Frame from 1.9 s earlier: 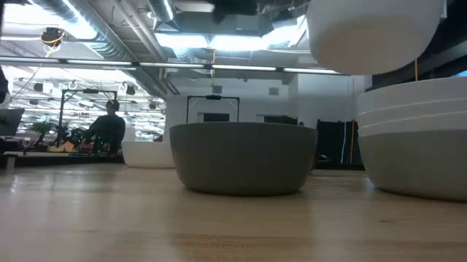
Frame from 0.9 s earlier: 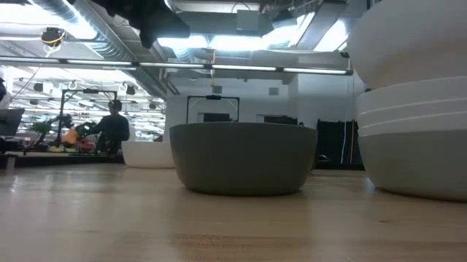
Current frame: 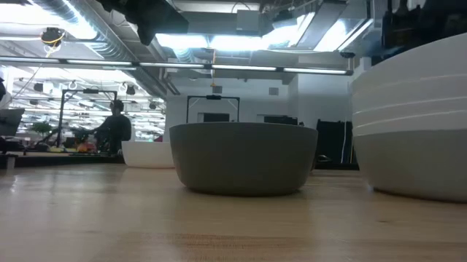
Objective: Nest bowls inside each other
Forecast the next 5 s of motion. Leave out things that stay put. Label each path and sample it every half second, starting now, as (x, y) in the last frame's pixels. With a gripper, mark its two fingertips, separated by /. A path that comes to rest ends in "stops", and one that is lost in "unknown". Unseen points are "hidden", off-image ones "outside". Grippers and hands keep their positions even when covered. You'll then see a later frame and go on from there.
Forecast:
white bowl: (438, 82) (423, 86) (422, 96) (421, 105) (420, 109) stops
stack of beige and white bowls: (436, 140) (422, 139) stops
robot's left gripper: (189, 29)/(188, 26) (188, 32)/(188, 28) (187, 33)/(187, 29) (162, 73)/(162, 72) (156, 106)/(158, 105) (157, 117)/(161, 116) (161, 116)/(168, 113) (167, 117)/(174, 116) (163, 135)/(170, 135) (158, 145)/(165, 146) (158, 147)/(163, 148)
robot's right gripper: (418, 107)/(418, 107) (399, 110)/(400, 113) (380, 56)/(379, 72) (355, 29)/(357, 43) (351, 32)/(354, 45) (351, 31)/(353, 45) (351, 31)/(353, 45) (347, 34)/(351, 47) (342, 33)/(346, 48) (337, 26)/(341, 42) (332, 23)/(337, 39)

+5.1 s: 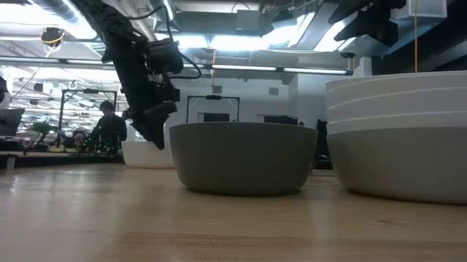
white bowl: (152, 154) (145, 154) (169, 132) (213, 81) (233, 65) (238, 76) (243, 86) (250, 85) (249, 93) (252, 98) (256, 90)
robot's left gripper: (159, 147)/(163, 148) (161, 148)/(161, 148) (179, 131)/(179, 131) (228, 53)/(228, 53) (255, 0)/(255, 0) (257, 32)/(257, 32) (256, 65)/(256, 65) (263, 63)/(263, 63) (258, 74)/(258, 74) (265, 82)/(265, 82) (266, 80)/(266, 80)
robot's right gripper: (332, 22)/(337, 38) (332, 22)/(337, 39) (335, 27)/(340, 42) (341, 42)/(346, 53) (355, 37)/(358, 48) (349, 13)/(351, 32) (314, 35)/(320, 50) (291, 59)/(299, 73) (287, 65)/(295, 77) (282, 83)/(291, 94) (285, 93)/(287, 95)

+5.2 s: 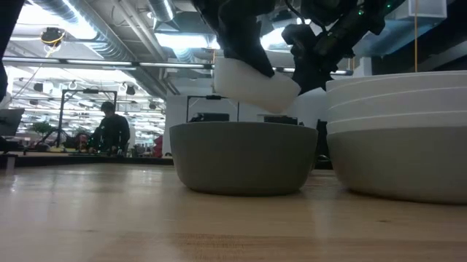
white bowl: (420, 109) (420, 109) (420, 109) (420, 109) (420, 109) (420, 109) (421, 103) (421, 96) stops
white bowl: (257, 85) (263, 75) (268, 74) (287, 63) (323, 31) (360, 7) (387, 20) (409, 34) (422, 54) (422, 78) (420, 87)
robot's left gripper: (271, 75)/(271, 75) (289, 59)/(291, 56) (290, 57)/(293, 53) (281, 12)/(283, 5) (235, 10)/(237, 2) (203, 34)/(205, 27) (202, 36)/(203, 30) stops
robot's right gripper: (287, 95)/(287, 96) (287, 94)/(287, 94) (289, 96)/(289, 96) (294, 88)/(294, 88) (313, 31)/(313, 32) (362, 27)/(362, 28) (396, 54)/(396, 55) (409, 77)/(409, 78) (421, 84)/(421, 84) (410, 90)/(412, 93) (360, 50)/(364, 59)

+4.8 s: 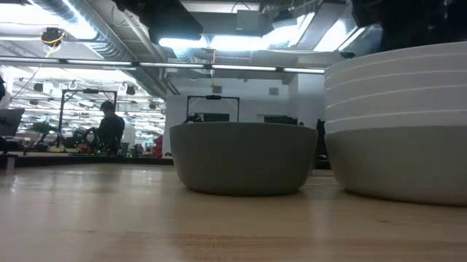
grey bowl: (244, 158) (244, 158) (244, 158) (243, 158) (242, 158) (241, 158) (217, 153) (211, 139) (231, 83) (256, 21) (288, 2)
robot's left gripper: (201, 38)/(203, 31) (200, 41)/(199, 32) (204, 92)/(204, 84) (211, 112)/(214, 106) (198, 127)/(200, 123) (197, 145)/(199, 141) (198, 146)/(199, 145) (204, 145)/(204, 145) (226, 110)/(226, 110) (249, 39)/(249, 39) (290, 5)/(290, 5)
robot's right gripper: (383, 72)/(387, 80) (339, 31)/(343, 38) (339, 31)/(343, 39) (341, 32)/(345, 39) (343, 34)/(347, 41) (345, 36)/(348, 42) (345, 36)/(349, 43) (349, 39)/(352, 45) (363, 48)/(367, 52) (384, 44)/(386, 51) (385, 46)/(386, 54)

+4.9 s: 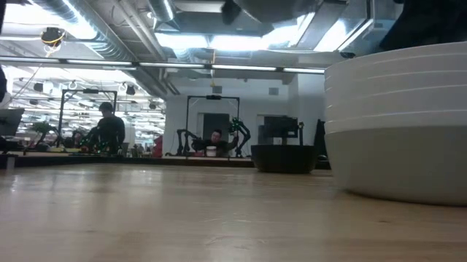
white bowl: (420, 97) (420, 97) (420, 96) (416, 93) (412, 90) stops
white bowl: (420, 87) (420, 87) (420, 86) (415, 82) (410, 79) stops
grey bowl: (277, 1) (330, 6) (376, 13) (393, 34) (406, 58) stops
robot's left gripper: outside (332, 17)/(332, 17) (352, 23)/(352, 23) (339, 59)/(340, 58) (342, 58)/(346, 53) (325, 7)/(327, 1) outside (203, 24)/(204, 20) (198, 34)/(199, 29) (195, 39)/(196, 35) (193, 43)/(194, 40)
robot's right gripper: (385, 47)/(387, 55) (384, 43)/(386, 51) (385, 43)/(387, 52) (384, 42)/(386, 51) (385, 42)/(386, 51) (384, 41)/(386, 50) (378, 40)/(381, 49) (352, 56)/(358, 64) (323, 93)/(329, 97) (318, 124)/(324, 127) (310, 138)/(316, 141)

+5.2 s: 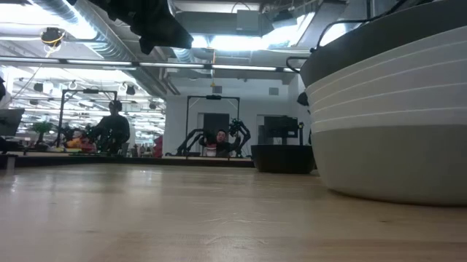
black bowl: (285, 159) (284, 159) (284, 159) (283, 158) (281, 153) (279, 128) (277, 103) (297, 56) (326, 16) (348, 13) (376, 22)
robot's right gripper: (311, 143)/(318, 145) (311, 143)/(318, 146) (310, 143)/(317, 146) (311, 143)/(318, 146) (309, 153)/(316, 156) (308, 154)/(309, 154) (292, 124)/(292, 124) (297, 70)/(298, 70) (330, 25)/(331, 26) (342, 36)/(342, 37) (358, 39)/(358, 40)

